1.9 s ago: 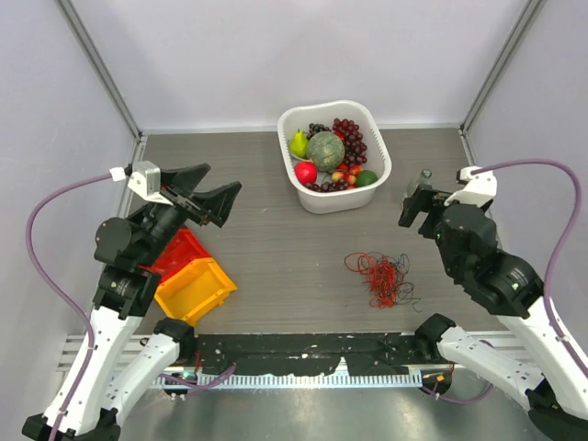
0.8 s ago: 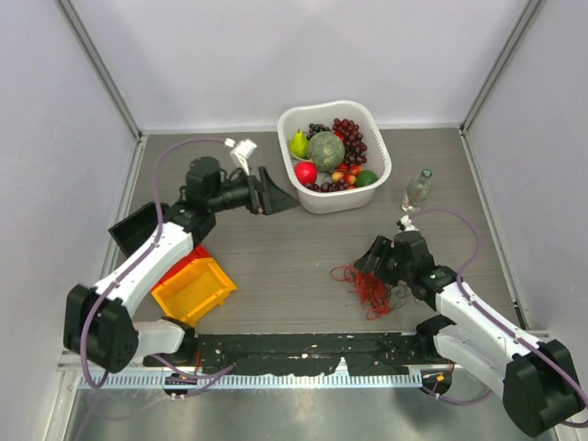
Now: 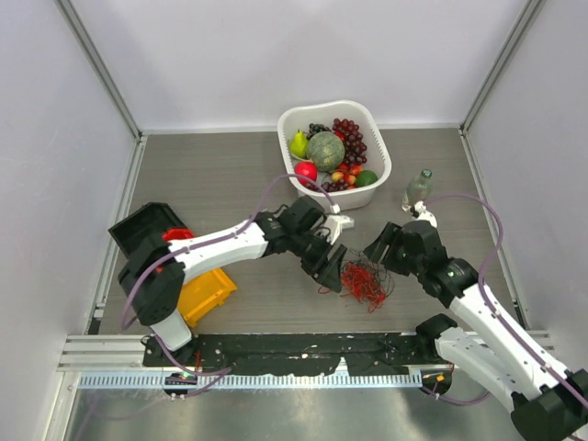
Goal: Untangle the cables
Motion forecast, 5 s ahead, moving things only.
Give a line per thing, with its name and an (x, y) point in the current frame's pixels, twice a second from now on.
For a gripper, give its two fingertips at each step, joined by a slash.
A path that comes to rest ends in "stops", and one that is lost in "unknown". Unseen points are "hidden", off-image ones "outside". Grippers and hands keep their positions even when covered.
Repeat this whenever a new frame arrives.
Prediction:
tangle of red and black cables: (363, 280) (361, 280) (360, 280) (359, 279) (347, 280) (333, 278) (320, 263) (347, 248) (362, 243) stops
red cable: (351, 282) (350, 281) (349, 280) (348, 278) (344, 265) (340, 246) (337, 216) (345, 193) (277, 170) (230, 161) (265, 222)
thin black cable: (369, 271) (365, 270) (363, 270) (361, 269) (346, 271) (326, 272) (307, 264) (334, 250) (350, 243) stops
robot's left gripper: (331, 280)/(340, 289) (322, 288)/(330, 297) (319, 277)/(332, 290) (324, 285)/(325, 285) (329, 258)/(329, 259) (336, 217)/(337, 217) (343, 185)/(344, 185) (356, 169)/(356, 169) (243, 107)/(244, 108) (239, 110)/(239, 110) (271, 203)/(272, 203)
robot's right gripper: (365, 251)/(383, 259) (363, 276)/(379, 283) (359, 278)/(375, 285) (356, 280)/(370, 287) (343, 279)/(356, 284) (357, 265)/(373, 270) (339, 249)/(354, 250) (341, 251)/(359, 257) (380, 250)/(399, 260) (387, 248)/(407, 257) (383, 248)/(403, 257)

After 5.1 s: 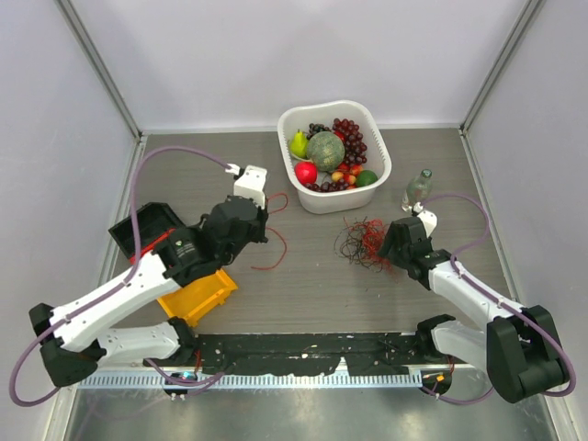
red cable: (271, 232) (262, 255) (261, 257) (259, 257) (259, 251) (224, 218) (189, 215) (173, 236) (171, 253) (174, 272) (188, 287)
robot's left gripper: (266, 213)/(266, 213) (273, 240)/(273, 240) (274, 244)/(289, 246) (285, 243)/(286, 243) (285, 227)/(285, 227) (236, 172)/(237, 172) (157, 136)/(158, 136) (161, 169)/(162, 169) (136, 211)/(136, 211) (158, 224)/(158, 223) (202, 250)/(203, 249)

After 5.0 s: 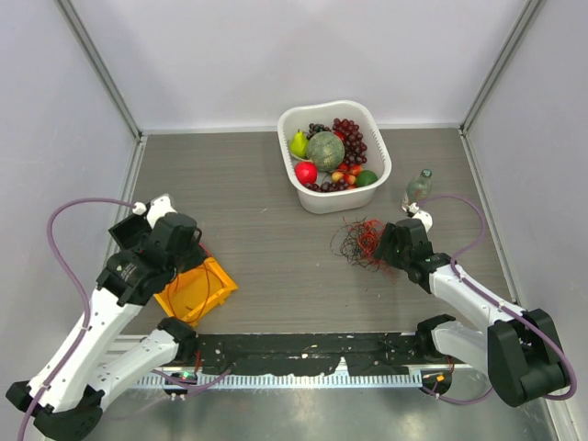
tangle of red and black cables: (365, 243) (365, 243) (365, 243) (365, 243) (365, 243) (365, 243) (360, 243) (354, 244) (331, 258) (325, 260) (323, 261)
thin black cable: (354, 244) (354, 244) (354, 244) (354, 244) (354, 244) (354, 244) (350, 244) (345, 245) (321, 258) (315, 260) (313, 260)
robot's left gripper: (201, 249)/(202, 249) (195, 236)/(195, 235) (191, 221)/(192, 221) (184, 259)/(184, 258) (201, 278)/(201, 278) (200, 282)/(201, 282) (188, 281)/(199, 256) (230, 246)/(250, 233) (287, 262)/(303, 259) (294, 239)/(314, 235) (308, 247)/(308, 246)
robot's right gripper: (375, 249)/(394, 256) (375, 249)/(394, 256) (374, 249)/(393, 256) (374, 249)/(393, 256) (374, 249)/(393, 256) (373, 249)/(392, 256) (373, 249)/(392, 256) (354, 255)/(374, 258) (337, 271)/(357, 269) (334, 269)/(353, 269) (330, 271)/(349, 272)

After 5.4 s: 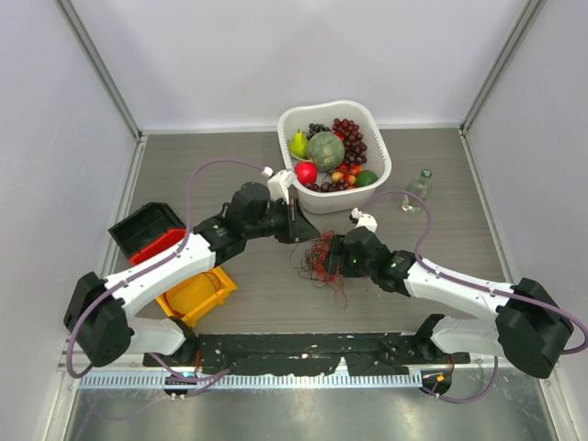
tangle of red and black cables: (322, 261) (323, 260) (323, 258) (323, 256) (320, 261) (322, 264) (322, 264) (341, 252) (360, 246) (365, 245) (366, 245)
thin black cable: (311, 260) (312, 260) (312, 258) (310, 249) (308, 255) (309, 264) (308, 264) (298, 216) (243, 145) (256, 182) (281, 233)
robot's left gripper: (317, 232)/(319, 232) (276, 264)/(297, 265) (299, 254)/(300, 254) (305, 240)/(305, 240) (300, 243)/(311, 243) (288, 252)/(305, 251) (297, 266)/(300, 266) (293, 212)/(294, 212) (216, 123)/(216, 124) (257, 170)/(257, 170) (268, 237)/(269, 237)
robot's right gripper: (324, 264)/(344, 265) (329, 263)/(348, 265) (329, 268)/(349, 270) (321, 240)/(343, 241) (321, 260)/(339, 261) (324, 266)/(341, 267) (324, 266)/(343, 267) (344, 250)/(364, 255) (368, 242)/(387, 251) (367, 243)/(385, 252) (365, 244)/(382, 253)

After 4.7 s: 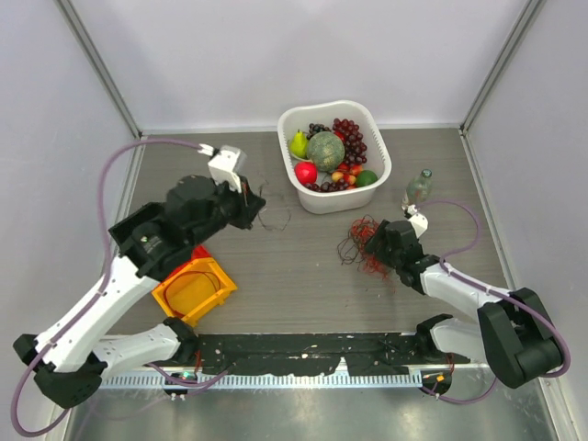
thin black cable: (271, 207) (285, 245) (284, 250) (284, 252) (288, 249) (290, 248) (290, 259) (246, 236) (193, 238) (172, 253) (168, 257)
robot's left gripper: (264, 199)/(265, 199) (274, 245)/(274, 245) (271, 248)/(294, 254) (272, 255)/(296, 263) (281, 251)/(298, 259) (298, 251)/(302, 253) (301, 269)/(301, 269) (272, 230)/(272, 230) (197, 221)/(198, 221) (171, 240)/(172, 239) (174, 252)/(174, 251)

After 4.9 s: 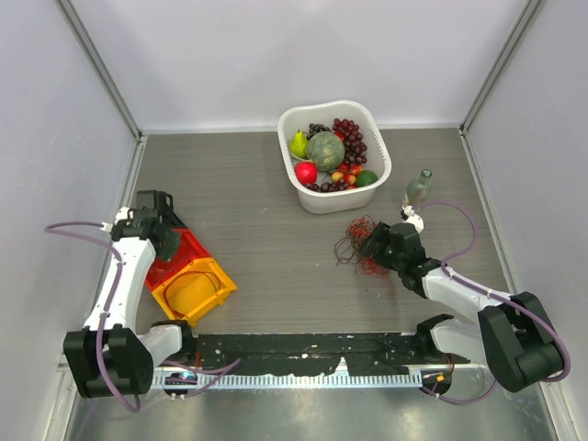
tangle of red and black cables: (364, 245) (364, 245) (364, 245) (363, 245) (362, 245) (362, 245) (362, 245) (362, 245) (362, 245) (362, 245) (334, 262)
robot's left gripper: (173, 252)/(173, 251) (165, 261)/(170, 248) (149, 264)/(162, 232) (156, 252)/(175, 223) (188, 235)/(203, 223) (191, 249)/(208, 245) (188, 251)/(200, 249) (192, 252)/(195, 251) (187, 237)/(188, 236) (169, 246)/(183, 236) (219, 223)/(239, 216)
robot's right gripper: (360, 246)/(378, 254) (360, 246)/(378, 254) (359, 246)/(377, 253) (359, 246)/(376, 253) (358, 246)/(375, 254) (358, 246)/(375, 254) (358, 247)/(375, 254) (358, 248)/(375, 256) (358, 248)/(375, 256) (358, 248)/(374, 255) (323, 272)/(338, 271)

